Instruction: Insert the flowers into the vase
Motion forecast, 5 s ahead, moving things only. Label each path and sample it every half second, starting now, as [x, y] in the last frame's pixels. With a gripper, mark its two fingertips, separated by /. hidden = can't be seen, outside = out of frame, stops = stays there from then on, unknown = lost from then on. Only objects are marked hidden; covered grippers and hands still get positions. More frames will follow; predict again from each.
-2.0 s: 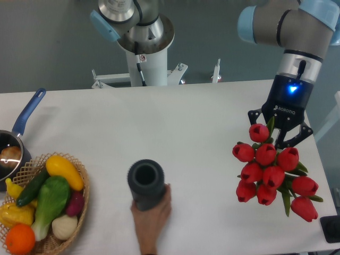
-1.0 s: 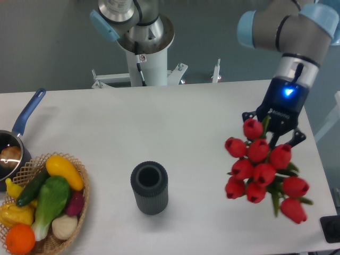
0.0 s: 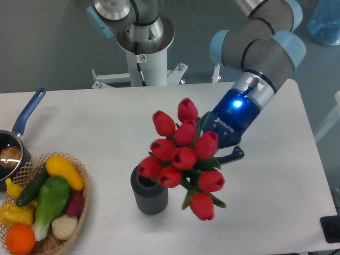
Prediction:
red tulip bouquet: [183, 158] [150, 141] [146, 134] [141, 126] [141, 126] [144, 129] [152, 136] [156, 141] [159, 145] [161, 149] [161, 152]
gripper: [191, 173]/[185, 168] [159, 170]/[154, 164] [149, 163]/[144, 158] [144, 159]/[140, 154] [143, 160]/[138, 154] [145, 161]/[141, 156] [151, 167]/[147, 161] [152, 169]/[148, 163] [153, 172]/[149, 166] [154, 174]/[150, 169] [155, 177]/[151, 172]

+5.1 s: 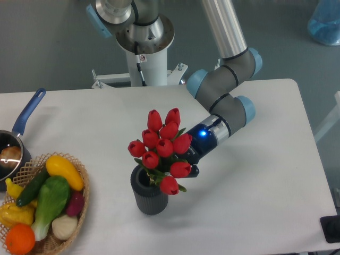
red tulip bouquet: [161, 153] [162, 154] [163, 155] [163, 156] [162, 157] [163, 159] [167, 158] [164, 165] [151, 179] stops
gripper: [155, 178]/[151, 173] [156, 179]/[151, 174] [157, 180]/[153, 174] [156, 180]/[152, 174] [156, 180]/[151, 175] [157, 182]/[151, 174] [160, 183]/[150, 171] [163, 185]/[149, 168] [169, 187]/[147, 162] [172, 186]/[149, 160] [189, 174]/[164, 150]

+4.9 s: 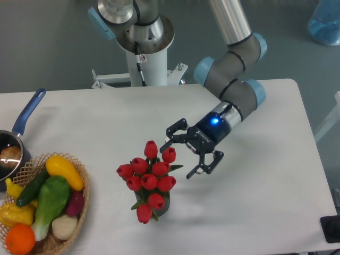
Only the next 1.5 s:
red tulip bouquet: [149, 180] [147, 176] [144, 171] [142, 167]
dark gray ribbed vase: [151, 191] [150, 188] [149, 185] [148, 183]
gripper: [187, 175]/[163, 152] [206, 168]/[179, 148] [268, 132]/[234, 121] [314, 83]/[276, 84]

